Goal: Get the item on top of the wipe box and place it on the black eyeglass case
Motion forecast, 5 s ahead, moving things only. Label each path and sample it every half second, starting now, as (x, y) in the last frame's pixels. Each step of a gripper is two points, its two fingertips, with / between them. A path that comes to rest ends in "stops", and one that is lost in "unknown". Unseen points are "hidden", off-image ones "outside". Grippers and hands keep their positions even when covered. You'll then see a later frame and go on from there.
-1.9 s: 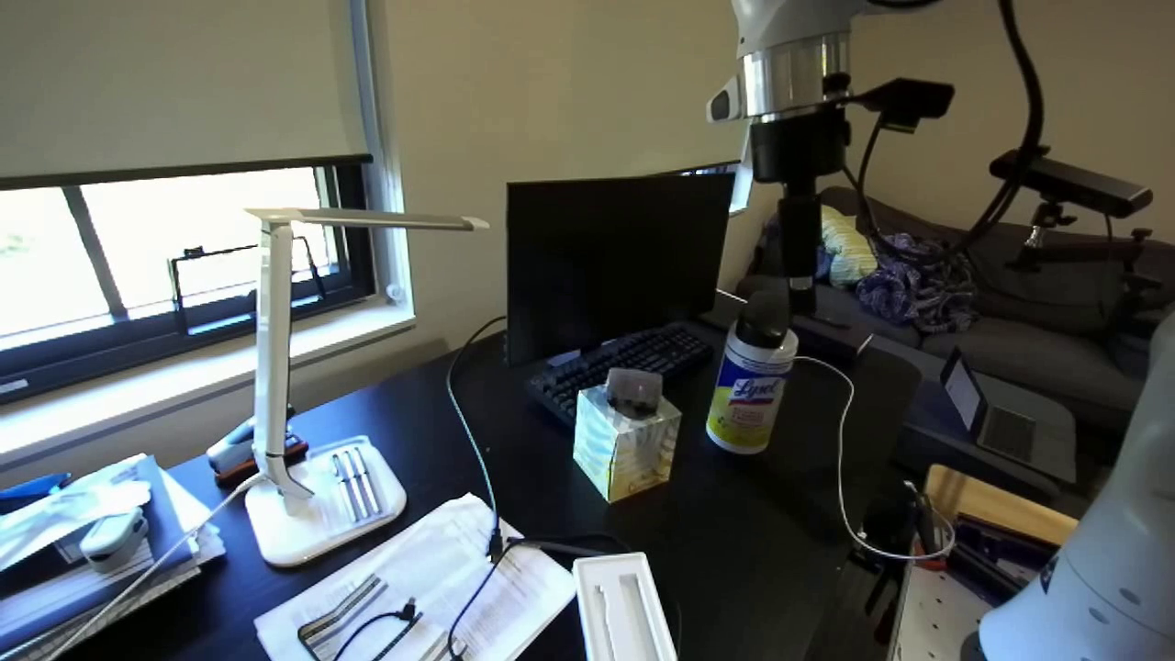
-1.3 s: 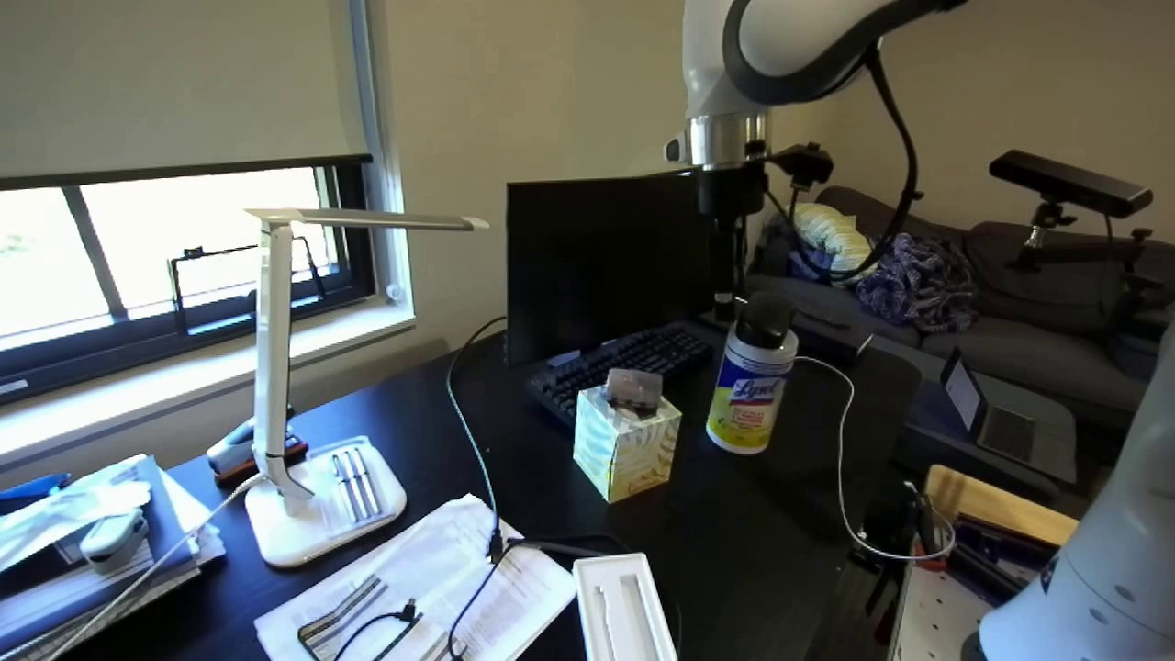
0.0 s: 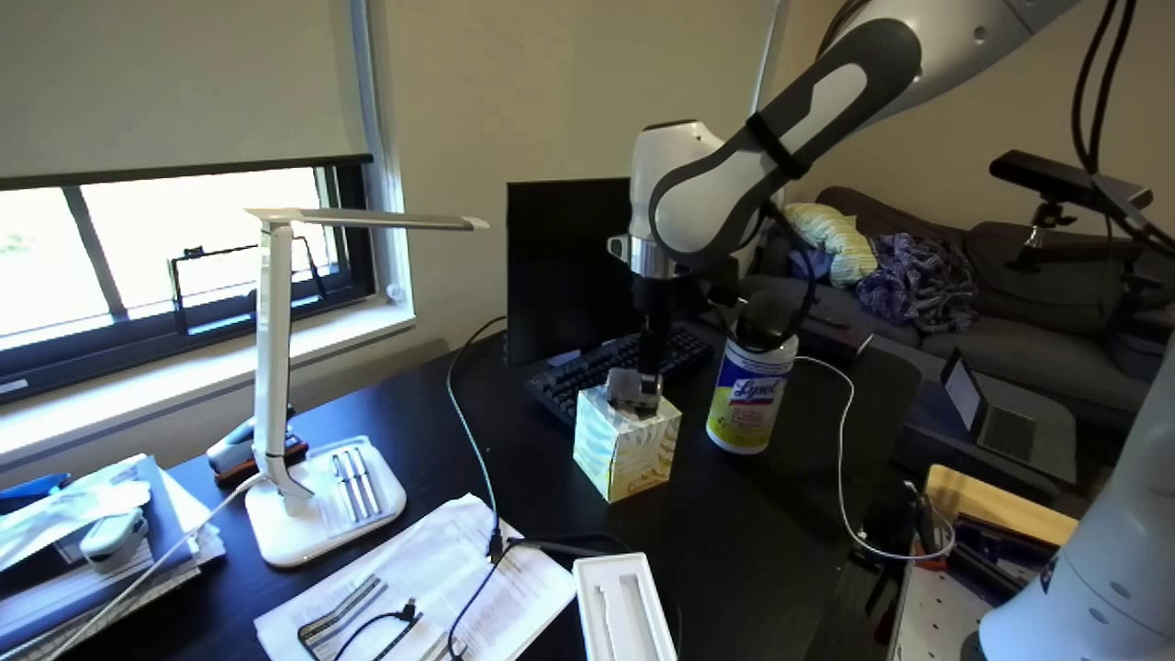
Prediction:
small translucent gray plastic case: (633, 389) (633, 389) (628, 383) (632, 357) (654, 312) (731, 259) (763, 236) (762, 237) (784, 260) (802, 271) (798, 279)
gripper: (659, 360)/(650, 390) (657, 375)/(649, 400) (652, 380)/(648, 394) (640, 358)/(637, 371) (681, 311)/(680, 323) (771, 256)/(768, 263) (794, 243)/(788, 247) (792, 242)/(783, 246) (816, 268)/(806, 274) (834, 278)/(823, 285) (830, 286)/(818, 293)

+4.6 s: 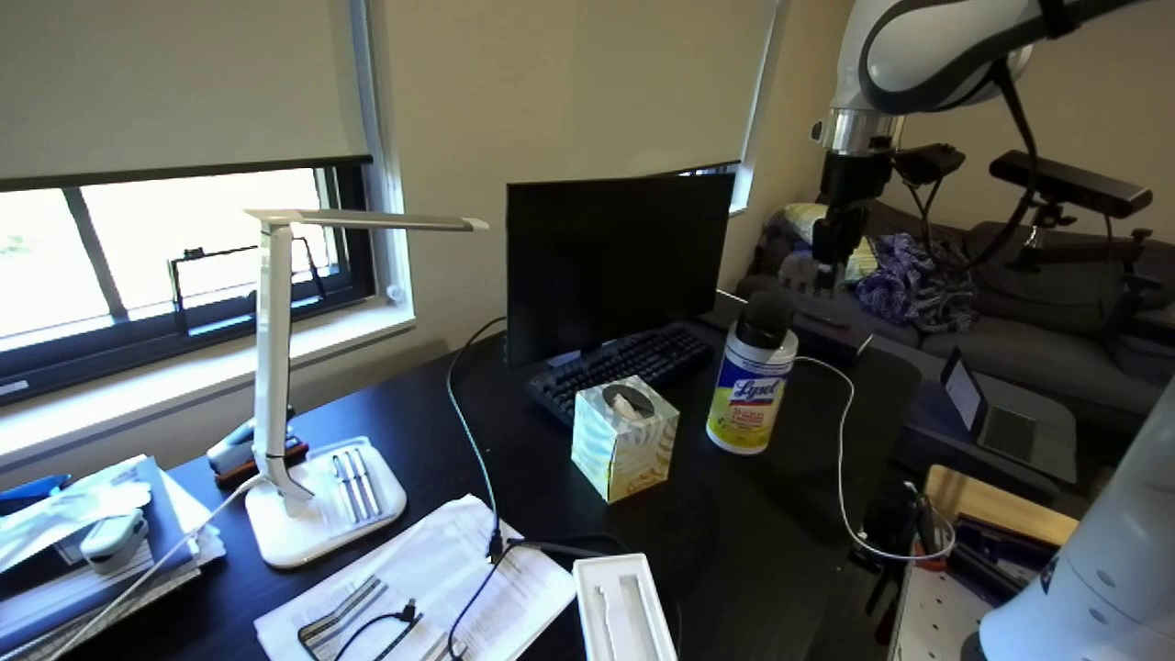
small translucent gray plastic case: (806, 274) (794, 280) (781, 286) (779, 290) (784, 293) (788, 296) (787, 295) (786, 294) (799, 294) (811, 419) (813, 444)
gripper: (835, 279)/(825, 286) (825, 287)/(814, 294) (808, 290)/(797, 297) (801, 293)/(790, 301) (805, 286)/(785, 301) (809, 281)/(783, 299) (807, 281)/(782, 299) (793, 282)/(768, 301) (764, 294)/(740, 316) (758, 299)/(733, 321) (759, 309)/(728, 330)

